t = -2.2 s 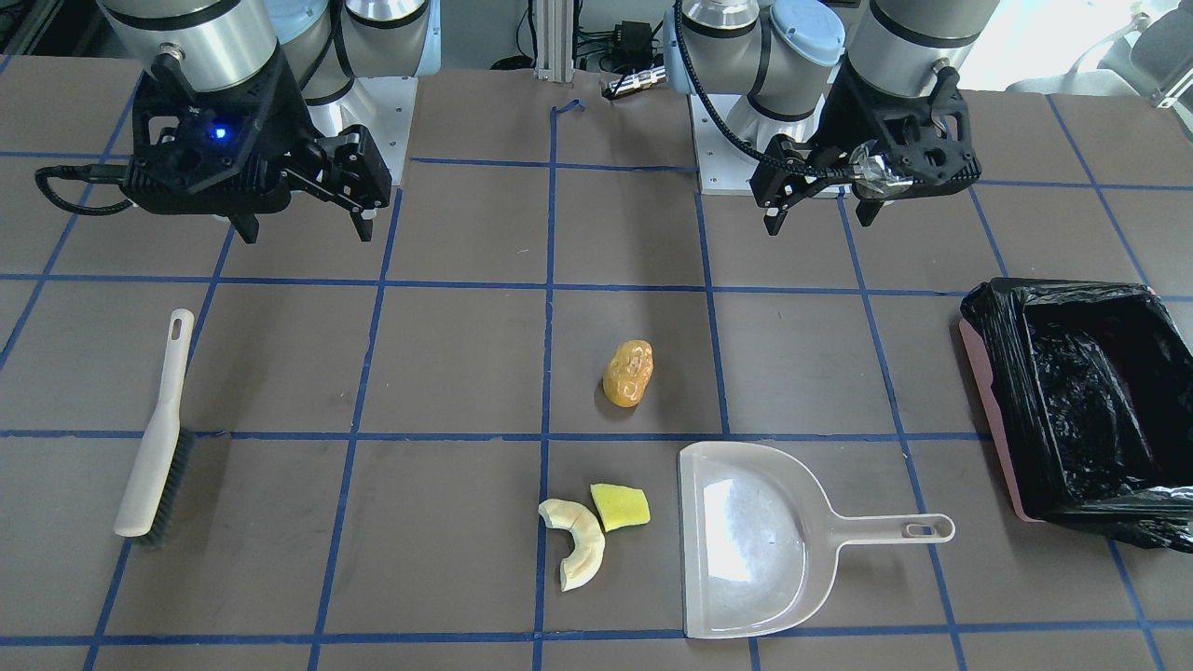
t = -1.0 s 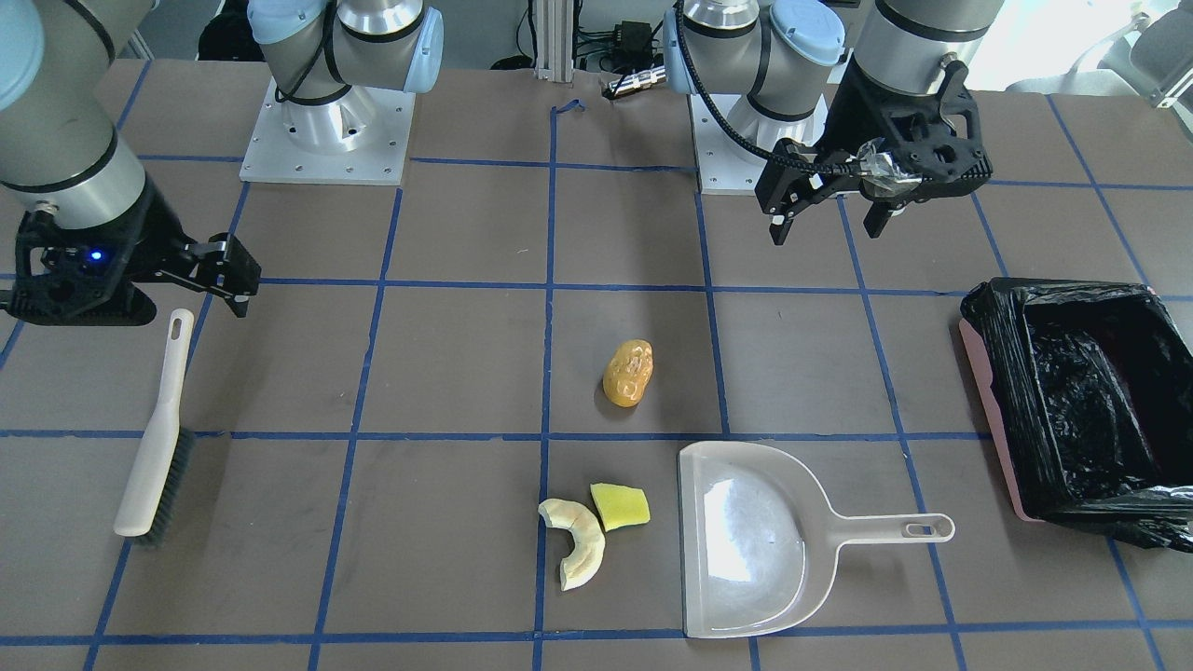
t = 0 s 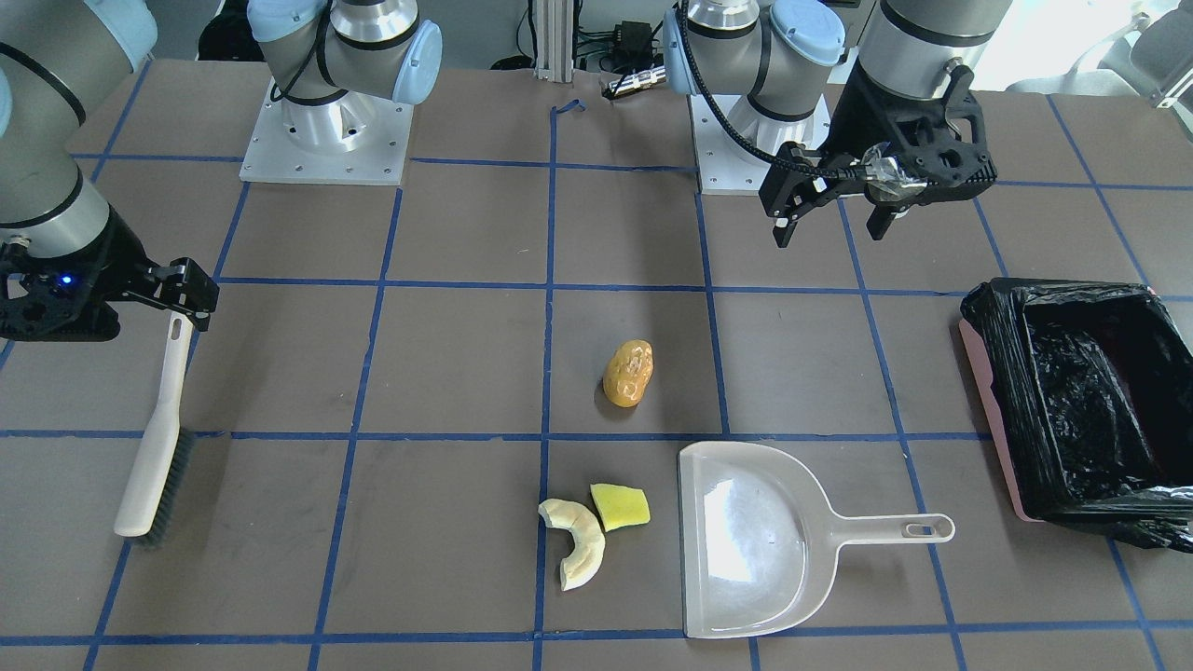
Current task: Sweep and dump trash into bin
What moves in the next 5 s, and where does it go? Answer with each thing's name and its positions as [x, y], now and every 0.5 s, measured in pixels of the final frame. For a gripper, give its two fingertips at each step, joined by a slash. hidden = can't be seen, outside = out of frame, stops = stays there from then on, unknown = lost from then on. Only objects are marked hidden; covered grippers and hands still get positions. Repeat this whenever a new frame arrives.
white hand brush: [157, 442] [157, 442] [157, 442] [157, 442] [157, 442] [157, 442] [154, 443] [152, 443] [224, 447] [323, 451] [403, 462]
robot's left gripper: [867, 236]/[781, 243] [871, 253]/[783, 255] [872, 267]/[784, 267] [872, 311]/[783, 295] [866, 411]/[794, 363] [885, 513]/[851, 442] [888, 561]/[869, 490] [885, 562]/[869, 495] [881, 544]/[875, 518] stops
robot's right gripper: [203, 326]/[118, 325] [219, 356]/[145, 355] [225, 358]/[154, 357] [209, 358]/[146, 357] [204, 360]/[154, 359] [199, 360]/[171, 360] [198, 360]/[178, 359] [192, 358]/[171, 357] [238, 354]/[215, 354] [353, 354]/[331, 354] [451, 360]/[430, 360]

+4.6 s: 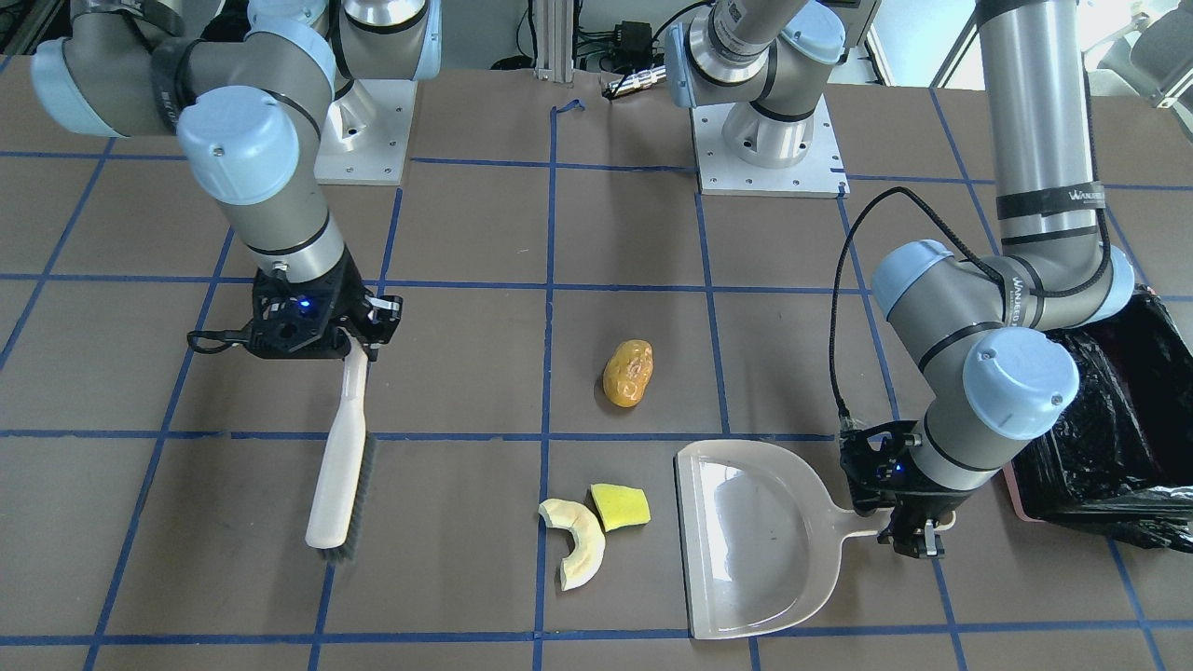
white hand brush: [343, 451] [413, 464] [484, 476] [546, 483] [602, 485] [656, 486] [678, 466] [638, 412] [599, 361] [598, 332] [606, 314]
pale plastic dustpan: [772, 535] [769, 530] [766, 526] [763, 524] [762, 524] [761, 524] [761, 525] [762, 507] [758, 461] [750, 401] [744, 360]
pale curved fruit slice: [578, 541] [578, 541] [578, 541] [601, 542] [645, 545] [690, 548] [717, 548] [728, 530] [723, 486] [712, 428] [708, 389]
yellow sponge piece: [621, 505] [621, 505] [621, 505] [641, 503] [680, 499] [720, 496] [749, 494] [763, 479] [759, 441] [748, 390] [742, 354]
robot's left gripper: [882, 541]/[876, 516] [877, 537]/[871, 512] [872, 533]/[866, 507] [872, 526]/[865, 501] [867, 524]/[861, 498] [868, 524]/[861, 499] [869, 525]/[863, 499] [877, 517]/[870, 491] [876, 453]/[871, 430] [841, 380]/[837, 359] [835, 366]/[832, 346]
robot's right gripper: [368, 355]/[346, 355] [464, 362]/[443, 361] [525, 380]/[504, 379] [546, 395]/[526, 394] [603, 400]/[584, 399] [680, 393]/[662, 391] [727, 370]/[708, 368] [674, 330]/[654, 326] [600, 247]/[581, 243] [603, 220]/[585, 216] [625, 244]/[607, 241]

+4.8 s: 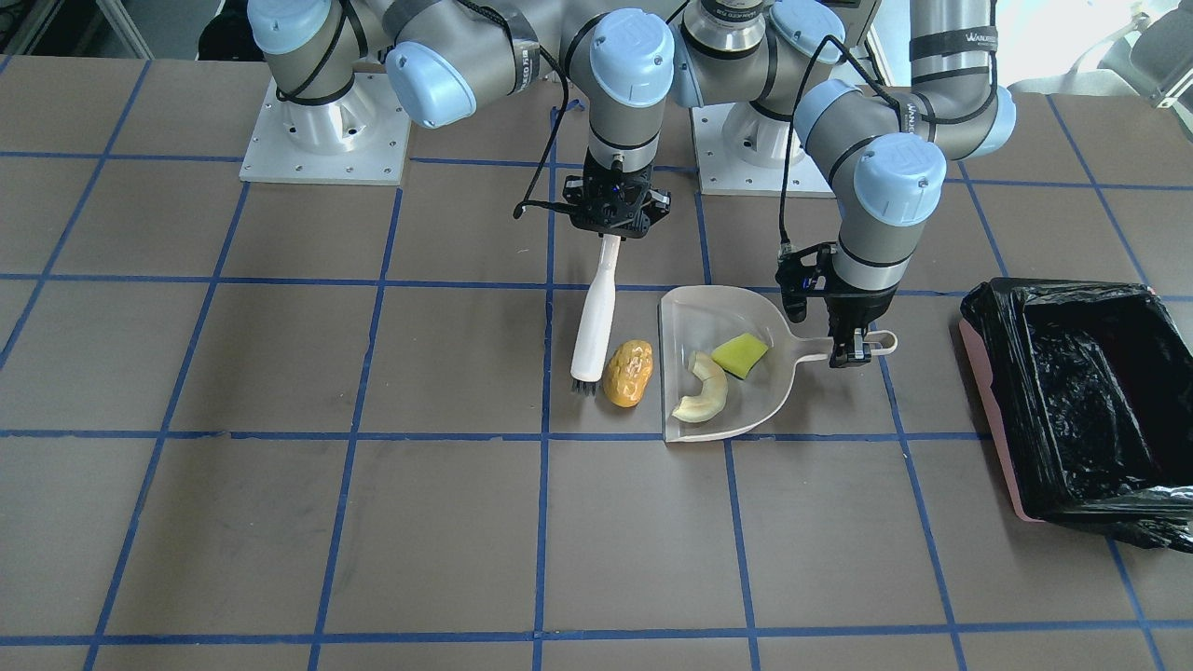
white hand brush: [596, 311] [627, 322] [658, 332] [662, 339] [641, 343] [619, 347] [534, 380] [387, 432] [266, 452] [161, 472] [149, 486]
pale plastic dustpan: [744, 360] [746, 361] [748, 363] [753, 367] [760, 373] [768, 379] [828, 381] [952, 370] [1079, 348] [1190, 323] [1191, 285]
orange-brown potato: [628, 373] [659, 383] [689, 394] [710, 403] [722, 412] [734, 420] [804, 428] [942, 422] [1075, 390] [1181, 371] [1108, 423]
pale curved fruit slice: [705, 388] [717, 392] [730, 397] [743, 402] [756, 408] [768, 414] [839, 417] [930, 417] hidden hidden [1161, 392]
yellow sponge piece: [740, 354] [746, 355] [752, 356] [759, 358] [767, 362] [775, 365] [835, 362] [915, 354] hidden hidden [1189, 328]
robot's left gripper: [834, 367]/[831, 347] [837, 365]/[834, 345] [841, 367]/[838, 347] [846, 371]/[842, 351] [848, 373]/[844, 354] [851, 375]/[846, 355] [910, 381]/[900, 361] [1091, 336]/[1073, 313] outside outside outside
robot's right gripper: [621, 235]/[603, 232] [633, 265]/[615, 262] [667, 280]/[650, 277] [723, 253]/[705, 251] [713, 250]/[696, 247] [670, 260]/[652, 258] [576, 284]/[555, 282] [399, 338]/[376, 337] [242, 366]/[218, 364] [209, 376]/[187, 375] [192, 392]/[170, 391]

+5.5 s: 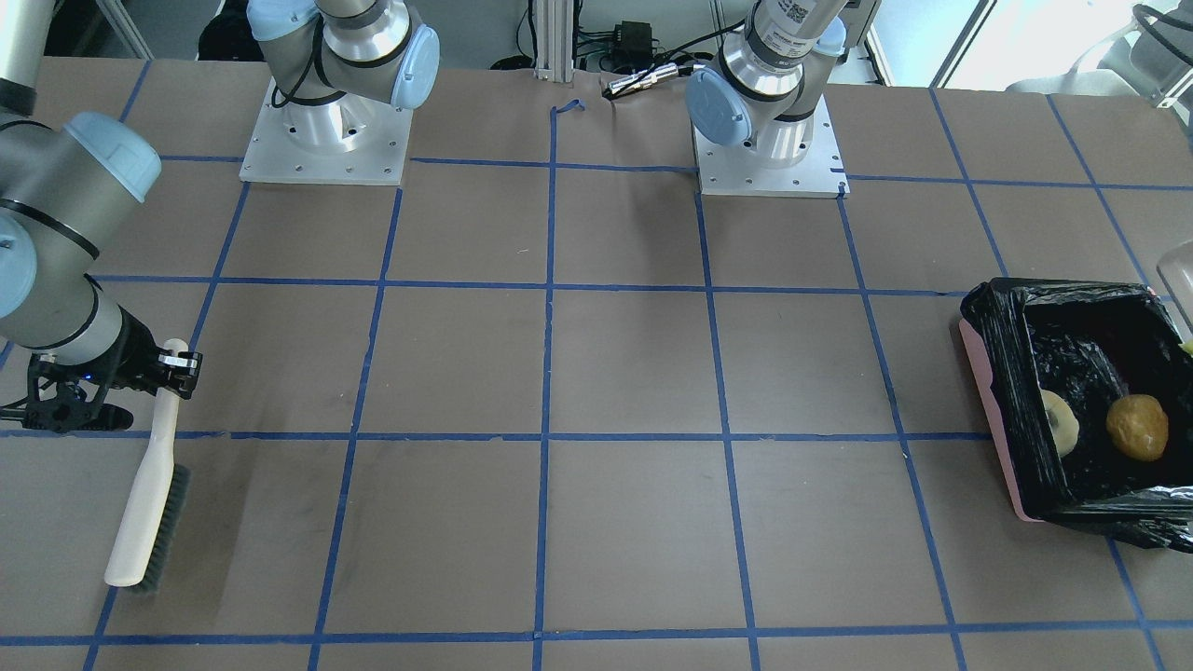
pale plastic dustpan: [1191, 285] hidden hidden hidden [1018, 568] [926, 557] [834, 546] [771, 538] stops
yellow sponge piece: [1191, 347] [1169, 392] stops
robot's left gripper: outside outside outside outside [1139, 579]/[1122, 551] [950, 566]/[942, 539] [898, 553]/[893, 526] [878, 554]/[873, 526] [861, 561]/[844, 492] [859, 465]/[807, 395] [874, 308]/[786, 275]
robot's right gripper: [188, 392]/[167, 391] [189, 392]/[168, 392] [191, 393]/[170, 392] [195, 394]/[169, 394] [195, 394]/[161, 393] [199, 391]/[163, 391] [205, 386]/[170, 385] [212, 385]/[176, 384] [212, 384]/[175, 383] [178, 375]/[132, 373] [207, 340]/[146, 342]

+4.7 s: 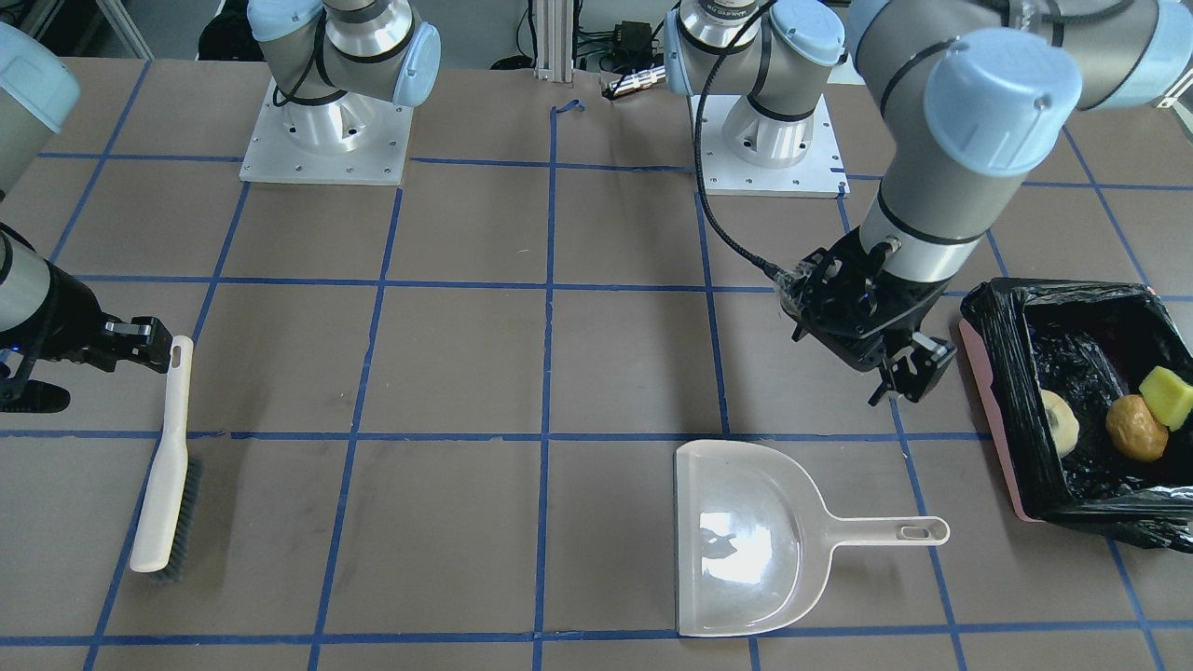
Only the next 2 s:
robot's left gripper: [870, 397]/[799, 339] [872, 252]/[781, 234] [870, 216]/[778, 204] [902, 221]/[806, 218] [900, 225]/[804, 222]
robot's right gripper: [168, 364]/[117, 363] [253, 305]/[188, 309] [296, 242]/[228, 249] [310, 234]/[203, 242] [321, 248]/[215, 253]

